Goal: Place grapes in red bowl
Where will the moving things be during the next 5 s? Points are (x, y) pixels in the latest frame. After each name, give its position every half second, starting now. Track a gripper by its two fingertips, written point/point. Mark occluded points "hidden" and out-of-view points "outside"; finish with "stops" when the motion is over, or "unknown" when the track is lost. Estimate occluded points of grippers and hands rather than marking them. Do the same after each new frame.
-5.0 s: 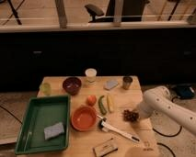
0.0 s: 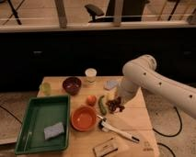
bunch of dark grapes: (115, 106) (112, 106) (109, 107) (106, 108) (103, 108) (100, 109) (97, 110) (94, 111) (91, 111) (88, 112) (85, 113)
robot's right gripper: (116, 105)/(115, 104) (111, 105)/(110, 104) (105, 106)/(104, 105) (100, 107)/(98, 106) (95, 109)/(94, 108) (92, 110)/(90, 109) (89, 111)/(88, 110) (88, 111)/(87, 111) (88, 111)/(87, 111) stops

